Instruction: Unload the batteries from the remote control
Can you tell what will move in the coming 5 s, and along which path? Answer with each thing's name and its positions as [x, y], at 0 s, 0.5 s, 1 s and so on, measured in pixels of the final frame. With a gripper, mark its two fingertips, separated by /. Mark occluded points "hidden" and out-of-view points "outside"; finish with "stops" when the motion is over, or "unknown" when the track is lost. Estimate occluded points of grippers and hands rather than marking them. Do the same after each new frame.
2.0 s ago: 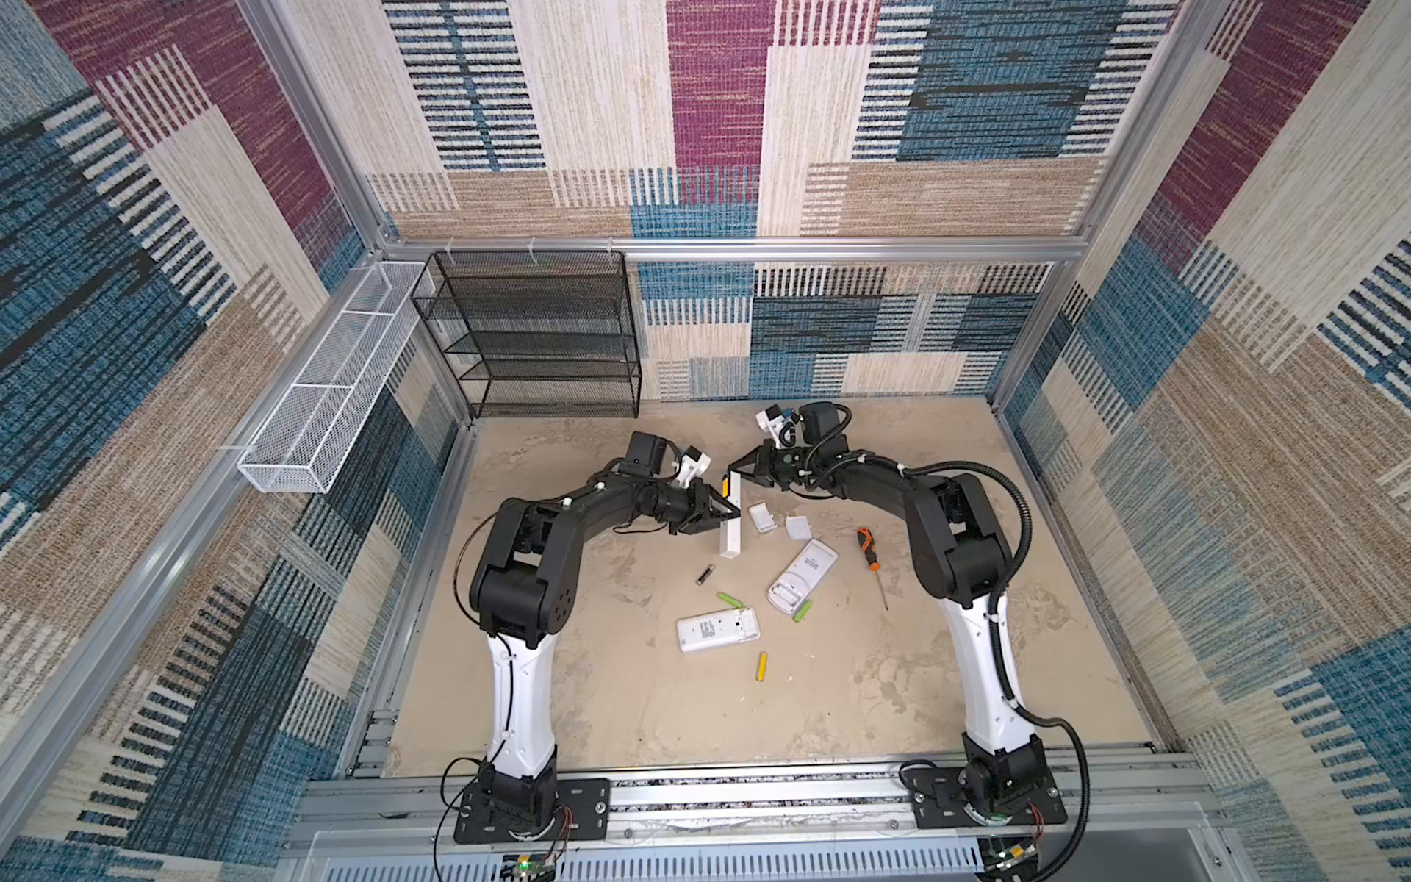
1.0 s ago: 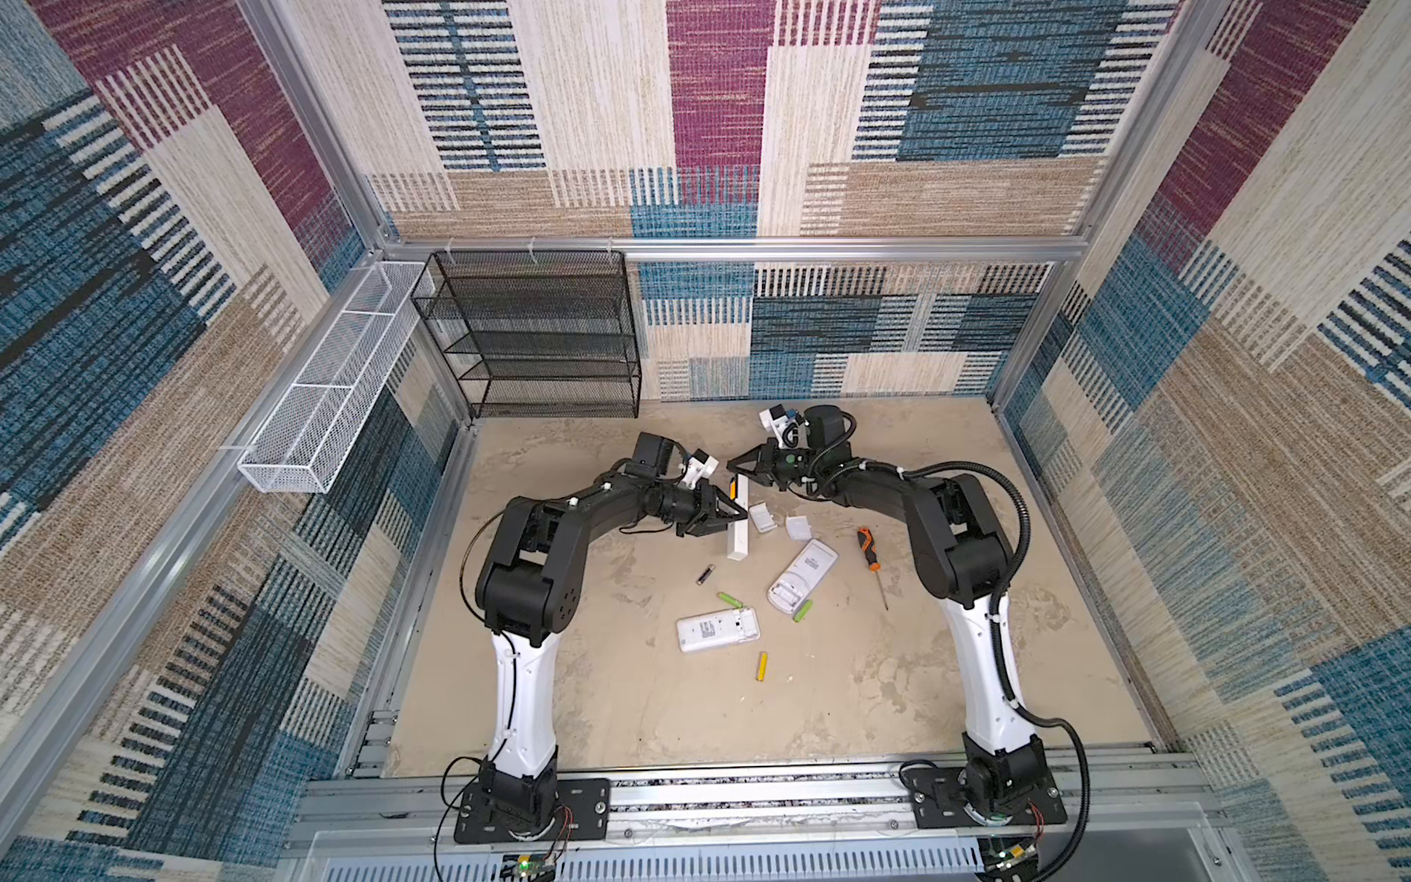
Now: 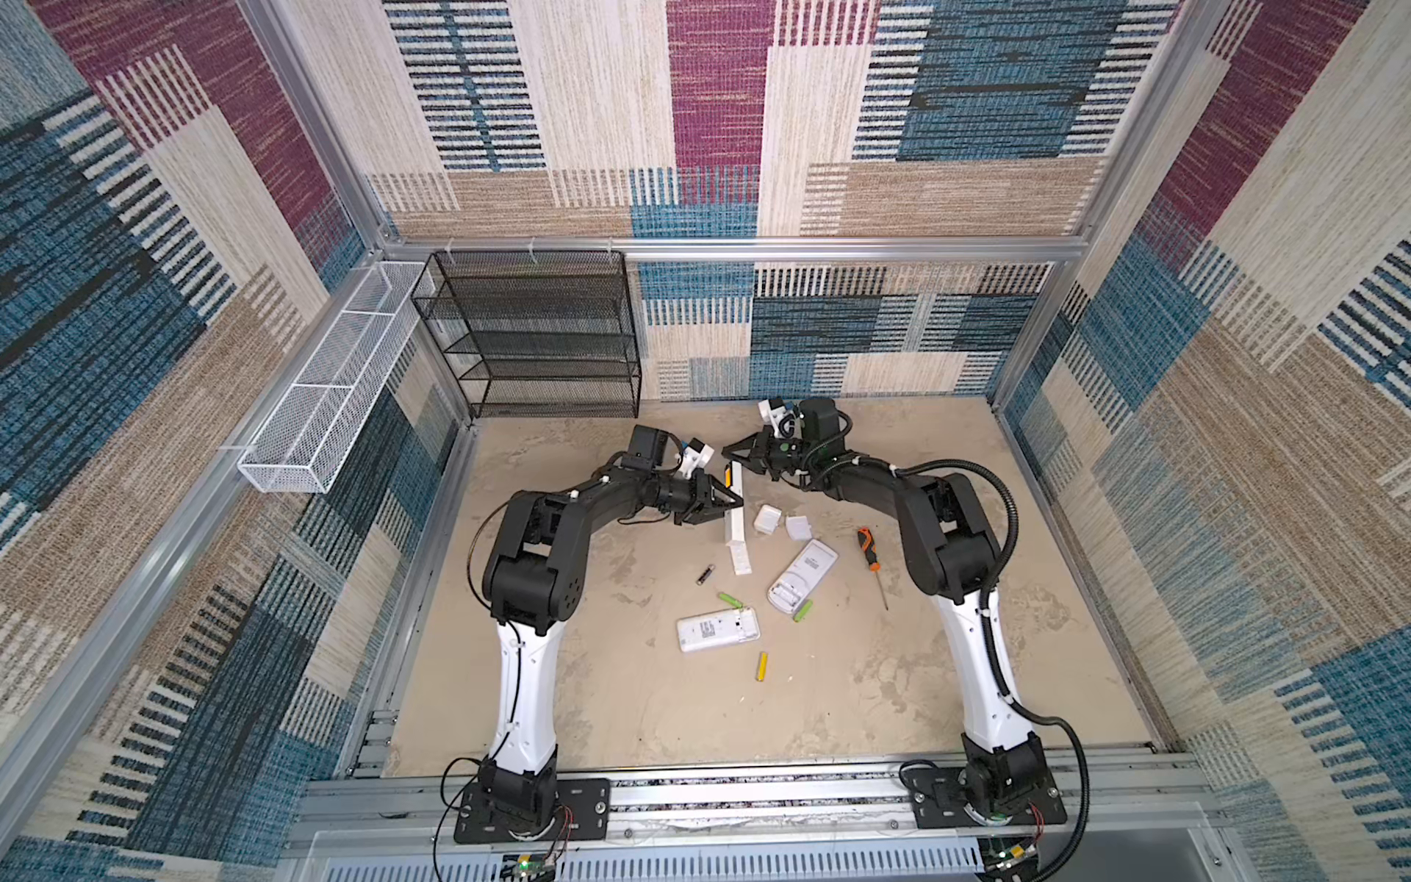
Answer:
slim white remote control: [734, 503] [717, 484] [702, 469] [697, 464] [692, 459] [687, 465] [674, 496] [661, 616] [653, 633] [651, 622] [653, 620]
robot's left gripper: [735, 509]/[741, 502] [723, 497]/[731, 492] [698, 469]/[706, 467] [696, 459]/[702, 459] [695, 460]/[700, 461] [669, 476]/[691, 477] [559, 549]/[617, 539] [531, 606]/[594, 590] [535, 611]/[597, 594] [538, 616]/[599, 598] [588, 649]/[610, 639]
robot's right gripper: [722, 451]/[722, 451] [730, 407]/[738, 413] [757, 435]/[764, 435] [719, 493]/[715, 484] [693, 498]/[688, 493] [679, 487]/[679, 486] [655, 540]/[665, 538] [676, 690]/[687, 679] [667, 656]/[679, 643] [671, 649]/[690, 630] [702, 571]/[726, 557]

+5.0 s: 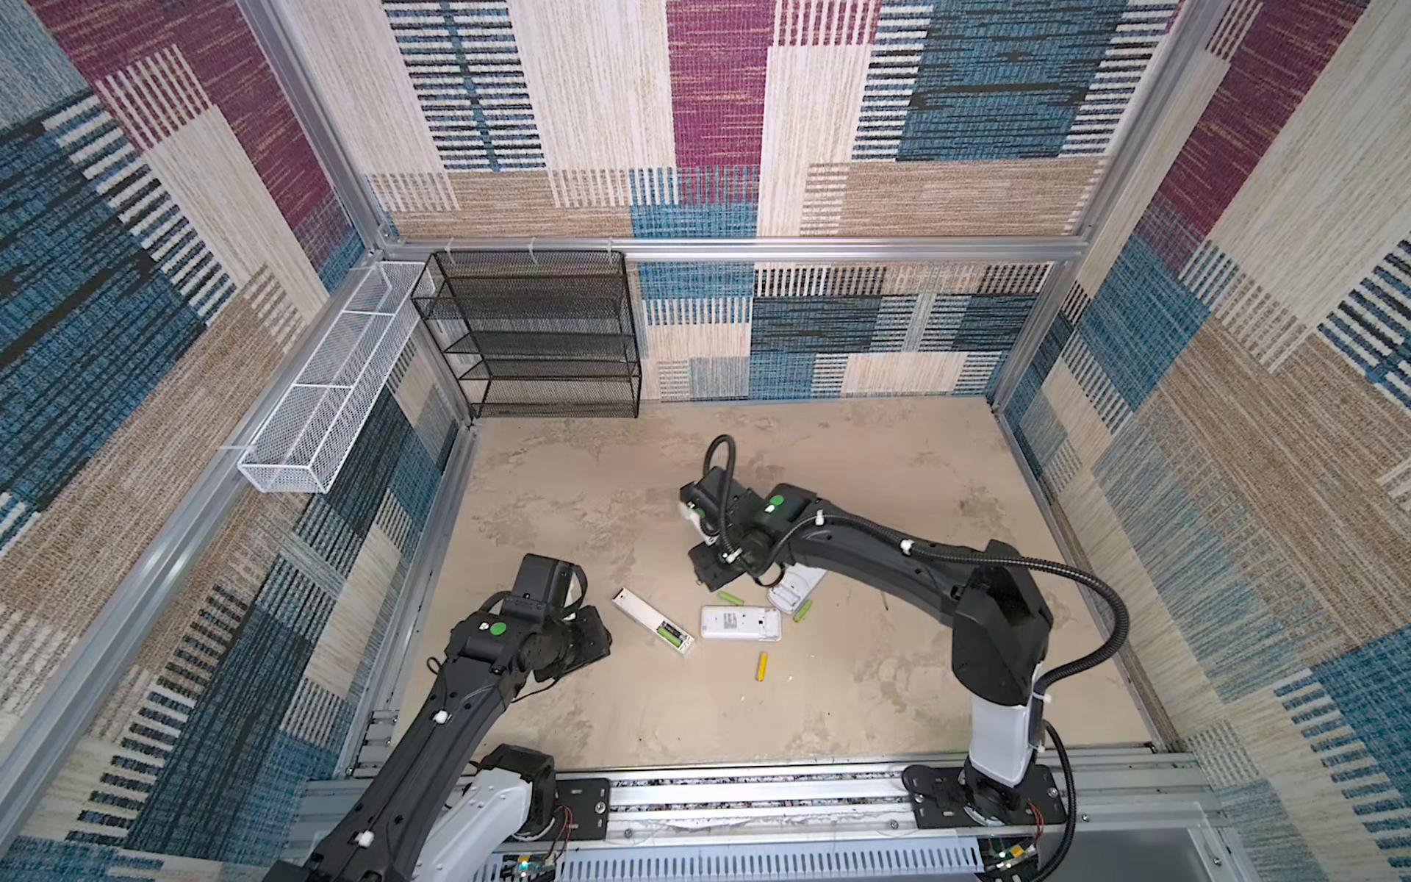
orange and black screwdriver: [873, 564] [873, 564] [869, 560] [864, 570] [869, 571] [869, 570] [870, 574] [869, 565] [853, 531] [807, 494] [799, 494]
robot's left gripper: [589, 650]/[610, 640] [642, 648]/[652, 641] [656, 612]/[665, 606] [632, 608]/[650, 597] [632, 602]/[653, 585] [646, 578]/[664, 564] [634, 564]/[654, 552] [624, 573]/[646, 562] [694, 556]/[716, 555] [778, 547]/[803, 552] [798, 544]/[809, 546]
robot's right gripper: [704, 570]/[729, 556] [874, 520]/[901, 523] [864, 535]/[888, 539] [863, 532]/[887, 537] [858, 542]/[884, 549] [856, 539]/[883, 546] [865, 553]/[896, 563] [864, 557]/[869, 559] [847, 505]/[854, 507] [802, 489]/[810, 491] [799, 492]/[806, 494]

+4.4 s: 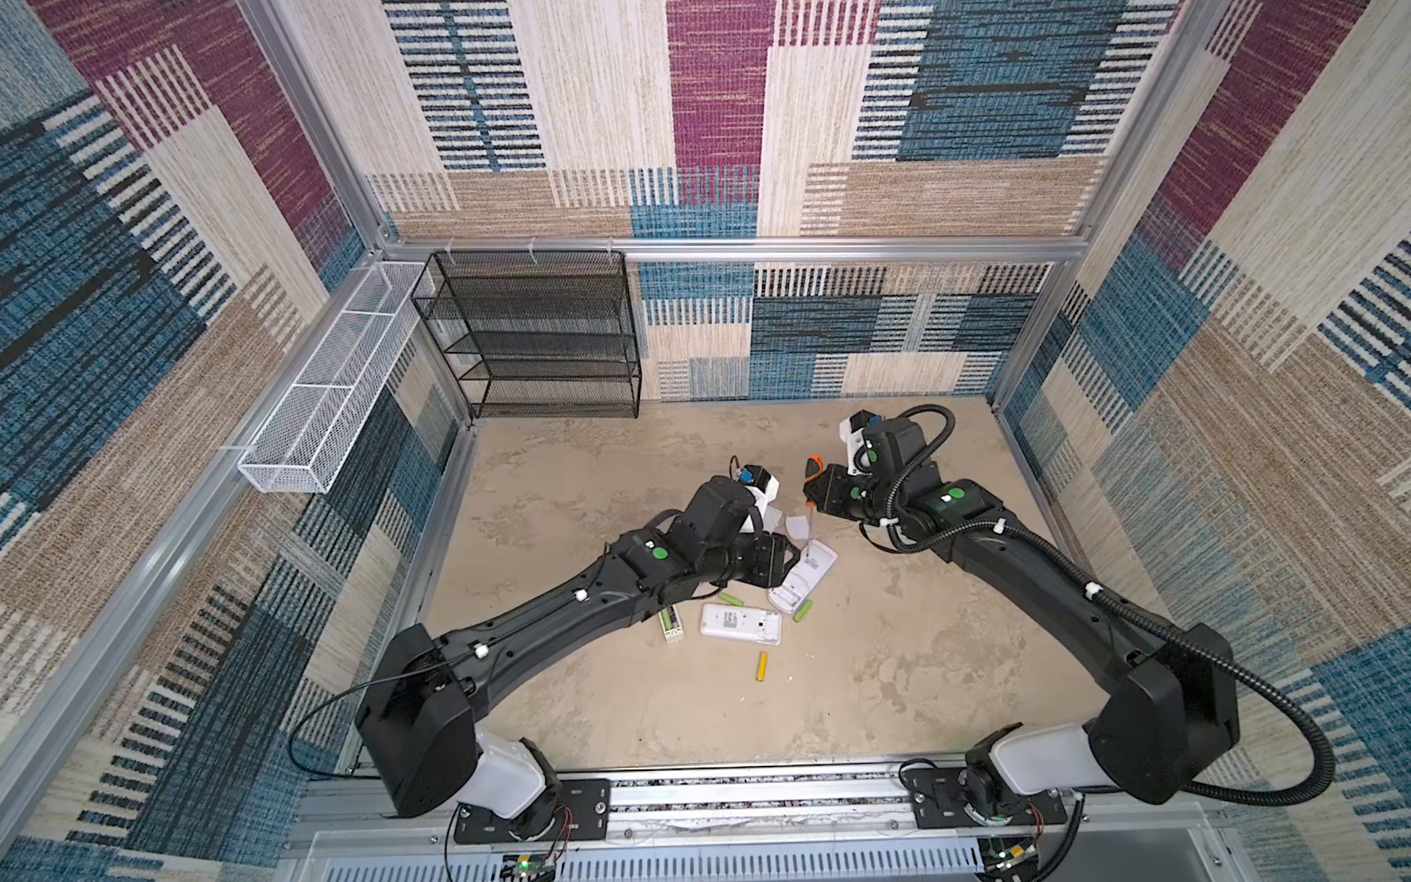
orange and black screwdriver: [809, 494] [801, 494] [793, 494] [785, 494] [775, 501] [765, 507] [735, 536] [697, 564] [679, 571] stops
robot's left gripper: [774, 548]/[799, 554] [793, 543]/[813, 547] [795, 544]/[797, 544] [778, 548]/[780, 549] [789, 554]/[790, 555] [737, 545]/[776, 570] [617, 594]/[671, 600] [636, 633]/[655, 620] [650, 624]/[659, 616] stops
robot's right gripper: [806, 487]/[814, 489] [799, 492]/[806, 494] [797, 476]/[827, 483] [786, 476]/[802, 479] [778, 486]/[784, 487] [766, 485]/[774, 484] [716, 519]/[727, 516] [679, 542]/[691, 537] [660, 548]/[672, 541] stops

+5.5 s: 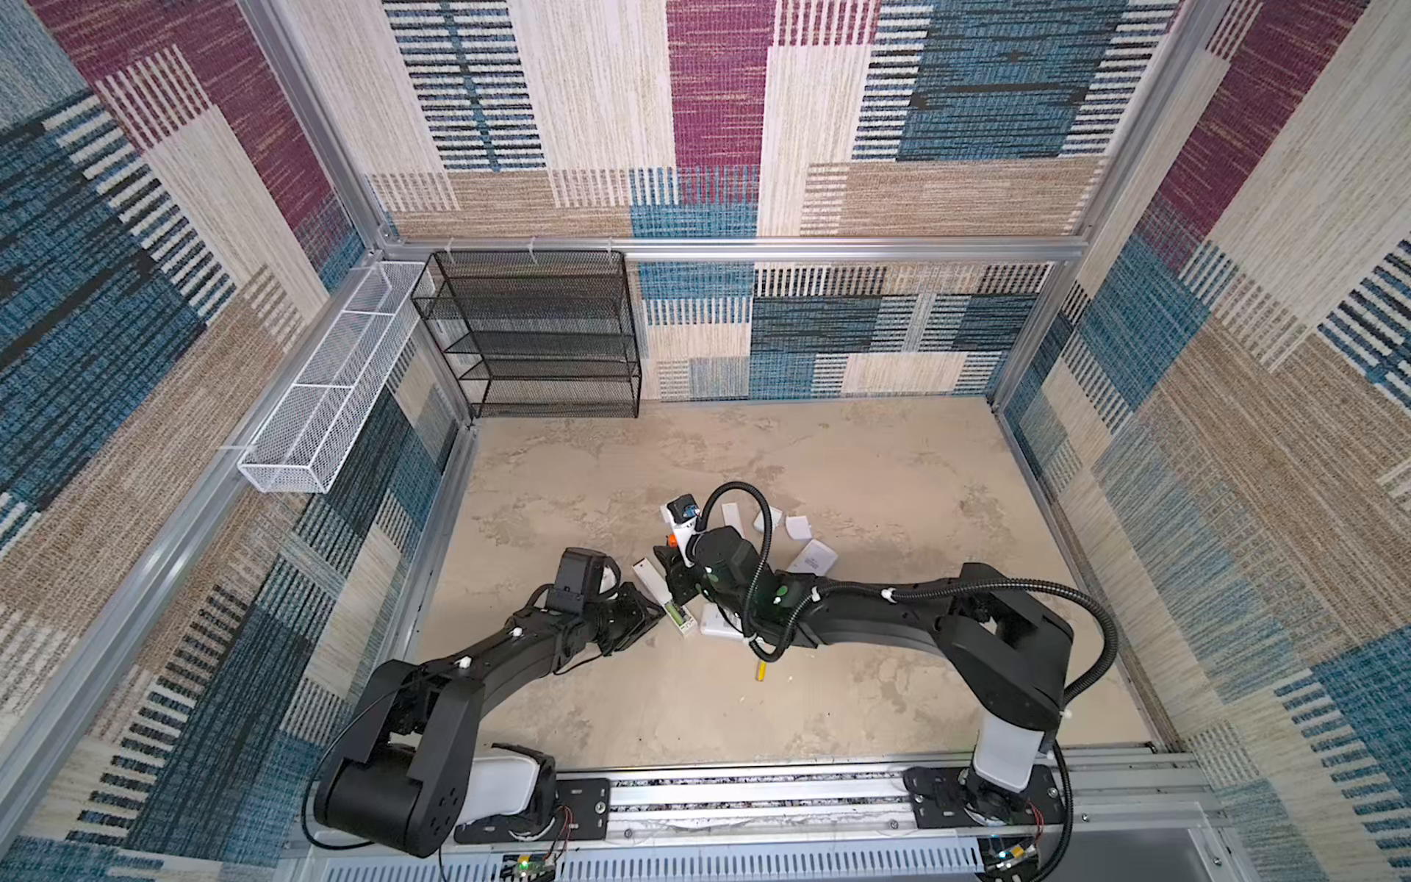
orange and black screwdriver: [675, 576] [675, 580] [677, 582] [686, 576] [689, 574] [690, 575] [693, 576] [696, 579] stops
robot's right gripper: [656, 549]/[668, 541] [658, 556]/[670, 547] [658, 558]/[670, 550] [668, 553]/[680, 547] [673, 552]/[685, 548] [674, 551]/[686, 547] [681, 550]/[692, 547] [686, 550]/[697, 549] [695, 550]/[705, 550] stops

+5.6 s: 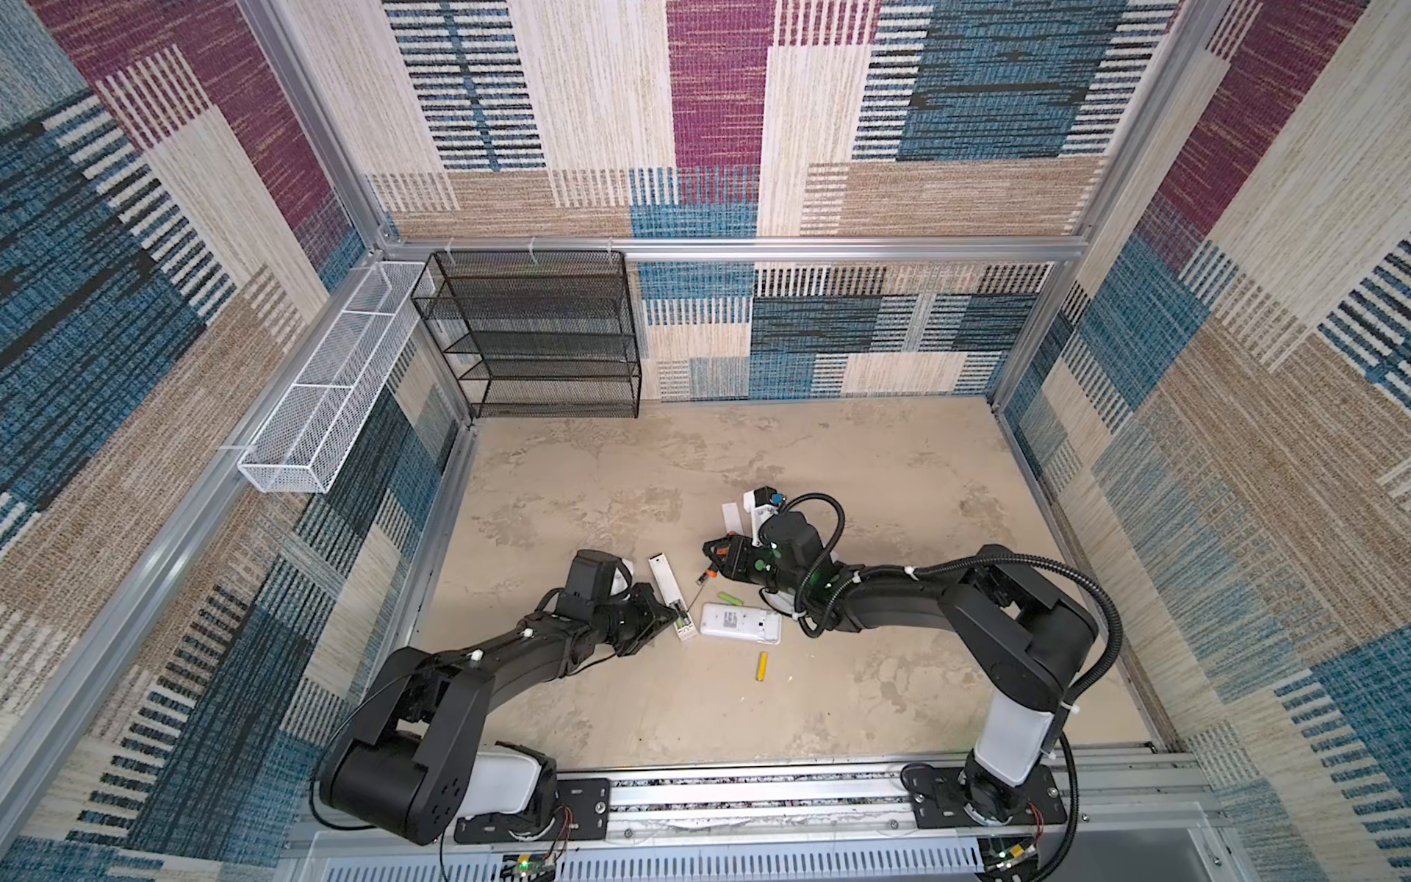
robot's left gripper: [675, 615]/[675, 615] [665, 612]/[671, 606] [663, 629]/[669, 623] [663, 632]/[671, 624] [664, 608]/[677, 593] [661, 596]/[676, 581] [669, 589]/[682, 577] stops
robot's right gripper: [705, 547]/[714, 549] [697, 538]/[707, 539] [676, 546]/[687, 543] [674, 545]/[686, 542] [671, 548]/[683, 543] [673, 551]/[685, 545] [675, 550]/[687, 544] [661, 548]/[674, 540] [663, 547]/[675, 539] [658, 556]/[670, 547] [665, 569]/[676, 560]

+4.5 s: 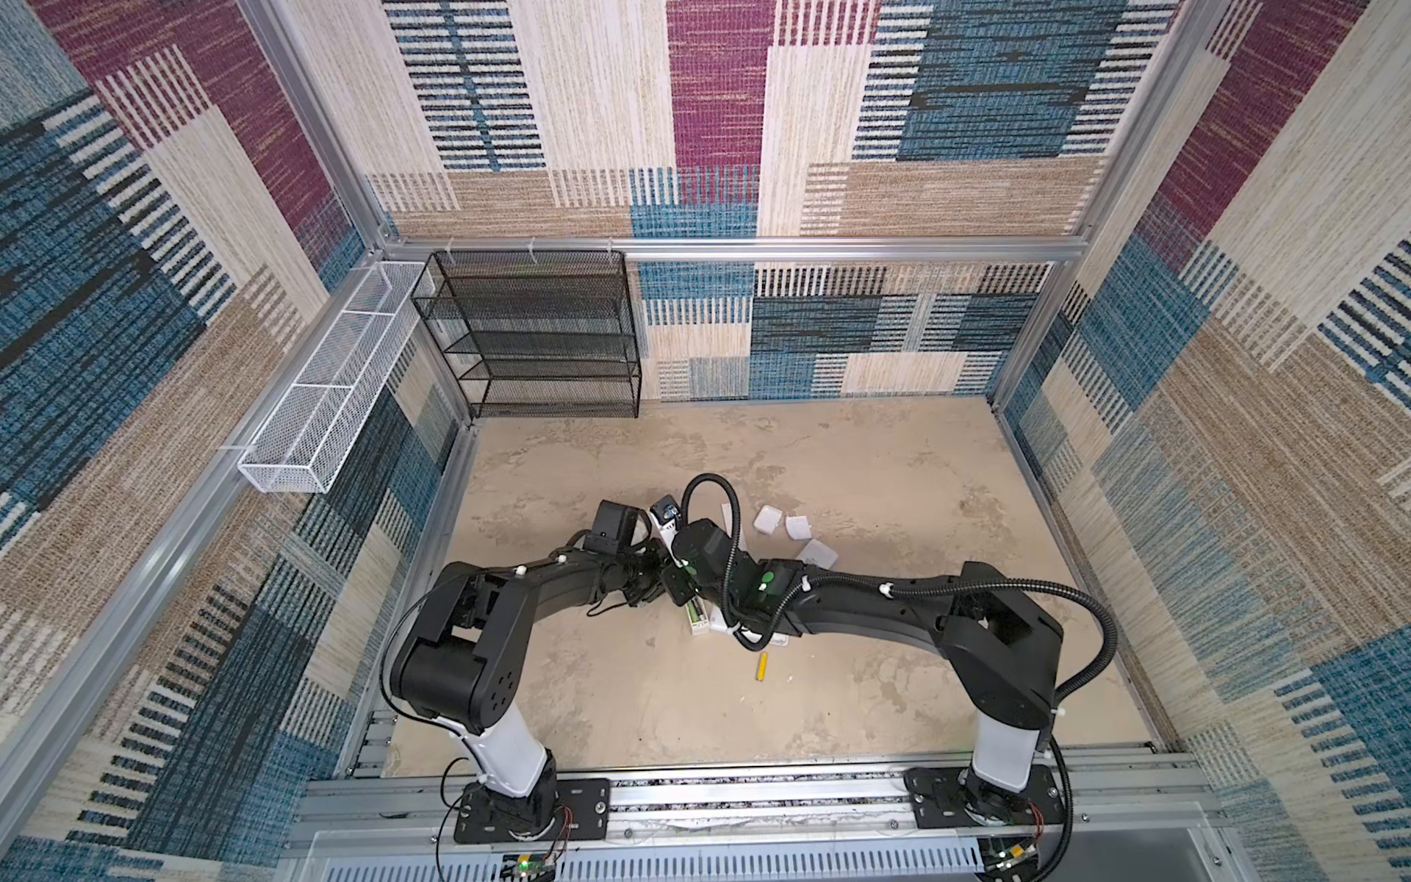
orange and black screwdriver: hidden hidden hidden hidden [703, 569] [702, 569] [699, 558] [700, 549] [740, 567] [826, 633] [842, 679]
yellow battery: [761, 666] [761, 666] [761, 666] [759, 666] [754, 667] [744, 669] [725, 670] [711, 670] stops
black and green battery: [697, 611] hidden hidden hidden [699, 611] [680, 629] [650, 658] [638, 669] stops
robot's left gripper: [676, 588]/[687, 578] [678, 586]/[688, 577] [679, 585]/[688, 577] [682, 584]/[689, 577] [675, 585]/[684, 577] [663, 595]/[674, 587] [622, 651]/[630, 644] [625, 679]/[629, 675] [626, 670]/[630, 666] [629, 656]/[634, 653] [631, 651]/[636, 647]
robot's right gripper: [658, 556]/[670, 547] [665, 569]/[676, 560] [666, 567]/[678, 558] [671, 561]/[683, 552] [687, 548]/[700, 542] [689, 556]/[701, 550] [686, 538]/[698, 532] [682, 531]/[694, 526] [707, 527]/[720, 523] [815, 616]/[828, 615] [822, 657]/[844, 658]

